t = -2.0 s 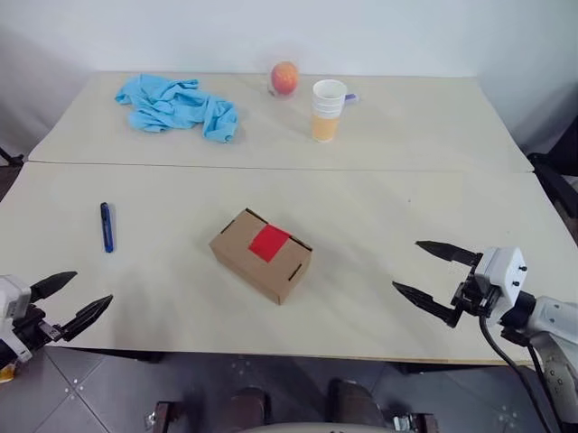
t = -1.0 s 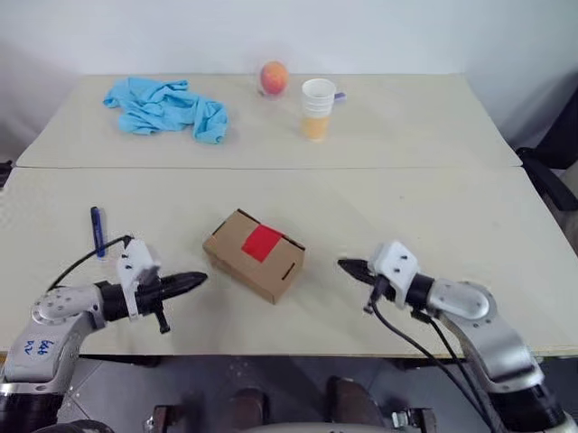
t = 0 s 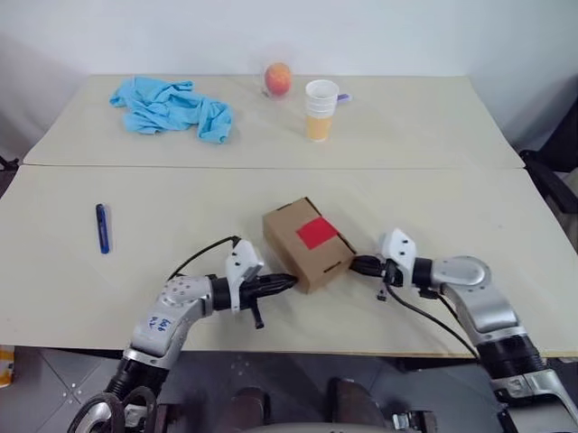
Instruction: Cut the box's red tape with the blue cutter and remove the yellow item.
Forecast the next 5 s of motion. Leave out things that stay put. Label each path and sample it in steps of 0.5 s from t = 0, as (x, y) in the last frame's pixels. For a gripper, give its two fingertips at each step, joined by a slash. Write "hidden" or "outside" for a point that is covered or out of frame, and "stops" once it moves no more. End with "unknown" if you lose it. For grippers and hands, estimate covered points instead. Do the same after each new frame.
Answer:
cardboard box with red tape: (309, 244) (317, 247) (325, 249) stops
blue cutter: (104, 228) (104, 228) (104, 228) (104, 228) (104, 228) (104, 228) (104, 228) (175, 260) (263, 298) (304, 312) (315, 315)
left gripper: (296, 278)/(297, 281) (193, 281)/(206, 287) (89, 284)/(116, 292) (16, 308)/(50, 309) (43, 242)/(89, 231) (85, 227)/(129, 226) (98, 237)/(113, 235) (169, 261)/(173, 266) (251, 292)/(252, 303) (286, 304)/(287, 314) (296, 307)/(297, 317)
right gripper: (350, 262)/(350, 265) (380, 239)/(373, 260) (410, 217)/(397, 255) (378, 212)/(368, 266) (374, 198)/(365, 257) (363, 195)/(351, 255) (365, 194)/(350, 252) (366, 232)/(357, 285) (366, 279)/(365, 326) (339, 309)/(337, 320) (328, 311)/(327, 316)

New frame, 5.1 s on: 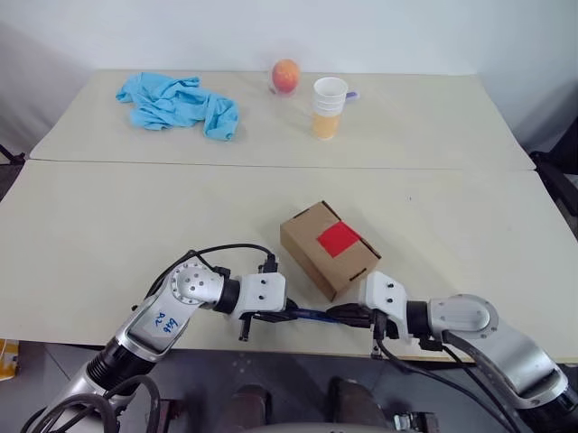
blue cutter: (315, 315) (315, 315) (315, 315) (315, 309) (320, 288) (329, 286) (331, 283) (328, 284) (374, 251) (395, 216) (376, 194)
left gripper: (297, 307)/(298, 317) (298, 307)/(298, 317) (298, 307)/(299, 317) (300, 301)/(300, 311) (303, 280)/(302, 289) (312, 278)/(311, 288) (315, 275)/(315, 286) (317, 270)/(317, 291) (277, 253)/(278, 269) (270, 235)/(271, 243) (303, 222)/(304, 226)
right gripper: (327, 310)/(326, 315) (322, 310)/(322, 315) (318, 310)/(317, 316) (325, 310)/(321, 318) (373, 293)/(361, 307) (344, 286)/(333, 294) (338, 282)/(334, 288) (342, 283)/(339, 288) (400, 252)/(398, 257) (420, 216)/(418, 221) (392, 191)/(390, 196)

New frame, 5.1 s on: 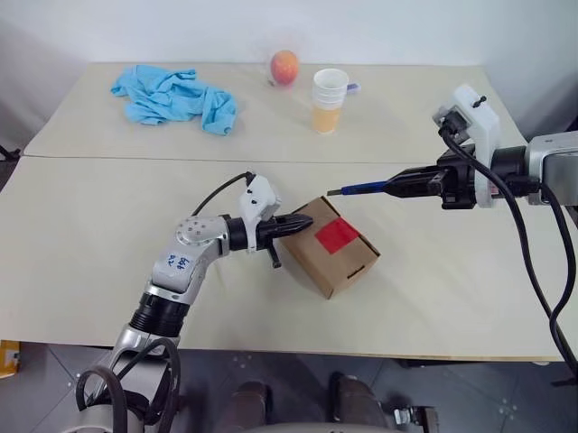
blue cutter: (370, 188) (367, 199) (370, 196) (371, 196) (371, 201) (372, 207) (370, 206) stops
left gripper: (312, 218)/(312, 222) (318, 219)/(318, 223) (320, 221)/(320, 225) (321, 222)/(321, 226) (322, 222)/(322, 226) (323, 222)/(323, 226) (326, 223)/(326, 227) (329, 225)/(329, 228) (331, 226)/(331, 229) stops
right gripper: (385, 184)/(383, 189) (379, 195)/(377, 202) (382, 193)/(380, 200) (383, 193)/(382, 200) (384, 197)/(382, 203) (386, 204)/(384, 210) (382, 201)/(381, 207) (377, 197)/(377, 203) (381, 200)/(381, 207) (381, 201)/(381, 207) (377, 200)/(377, 205)

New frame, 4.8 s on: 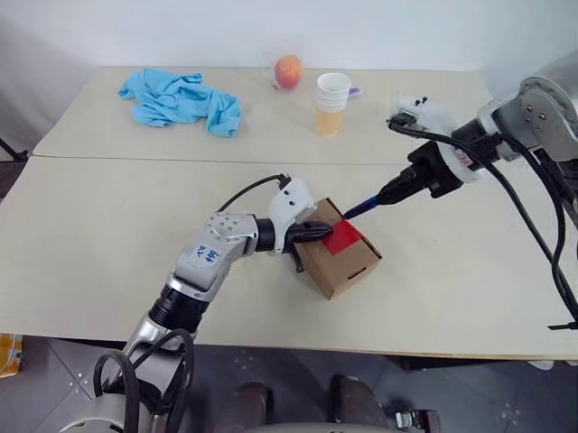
blue cutter: (366, 206) (370, 209) (377, 211) (381, 218) (390, 228) (397, 238) (401, 244) (398, 248) (397, 251) (413, 259) (439, 226)
left gripper: (333, 227)/(333, 231) (336, 229)/(336, 232) (339, 230)/(339, 234) (339, 230)/(339, 234) (339, 231)/(339, 235) (339, 231)/(339, 235) (339, 232)/(339, 235) (337, 231)/(337, 235) (338, 231)/(338, 235) (335, 231)/(335, 235) (287, 222)/(288, 226)
right gripper: (376, 198)/(377, 203) (380, 203)/(381, 209) (387, 208)/(387, 215) (396, 219)/(396, 226) (409, 232)/(407, 240) (420, 247)/(416, 256) (426, 257)/(422, 267) (424, 261)/(420, 272) (424, 262)/(419, 273) (443, 272)/(438, 282) (451, 246)/(448, 250)

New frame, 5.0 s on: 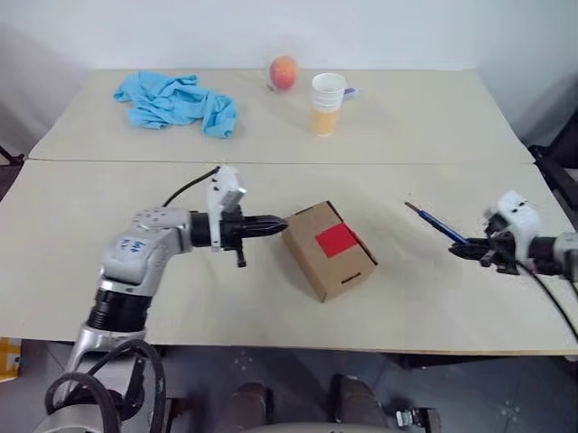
left gripper: (287, 222)/(288, 226) (290, 235)/(291, 238) (292, 247)/(293, 250) (286, 238)/(287, 242) (278, 224)/(279, 227) (291, 226)/(291, 230) (303, 228)/(304, 232) (316, 231)/(316, 235) (317, 233)/(317, 237) stops
right gripper: (451, 246)/(448, 250) (411, 248)/(409, 252) (371, 250)/(369, 253) (358, 250)/(352, 257) (369, 235)/(354, 249) (366, 231)/(351, 246) (364, 228)/(348, 244) (361, 226)/(347, 243) (365, 239)/(351, 253) (351, 233)/(346, 237) (349, 226)/(347, 229)

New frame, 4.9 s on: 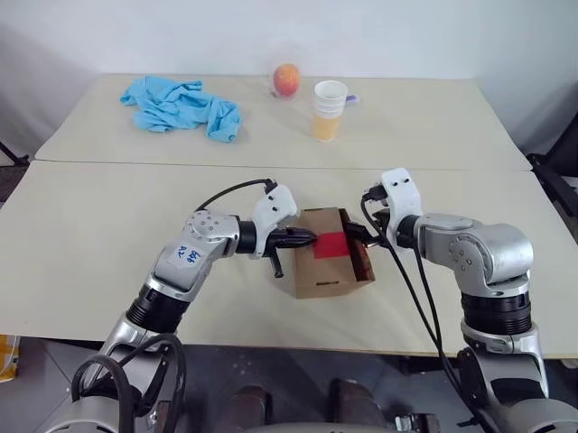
cardboard box with red tape: (329, 253) (327, 252) (325, 252) (324, 252) (319, 250) (333, 249) (373, 230) (399, 217) (398, 217) (389, 223) (384, 228)
blue cutter: hidden hidden (438, 230) (438, 230) (438, 230) (444, 237) (448, 239) stops
left gripper: (317, 235)/(317, 239) (312, 237)/(312, 241) (306, 239)/(306, 242) (305, 239)/(305, 243) (302, 238)/(302, 242) (314, 240)/(314, 244) (335, 237)/(336, 241) (349, 240)/(349, 243) (332, 255)/(332, 258) (358, 216)/(358, 220) (367, 219)/(367, 222)
right gripper: (348, 225)/(345, 227) (355, 232)/(354, 235) (363, 240)/(362, 243) (347, 252)/(345, 256) (337, 251)/(335, 255) (351, 248)/(350, 253) (392, 222)/(390, 227) (418, 203)/(416, 207) (416, 199)/(413, 204) (402, 202)/(399, 207) (395, 207)/(393, 212)

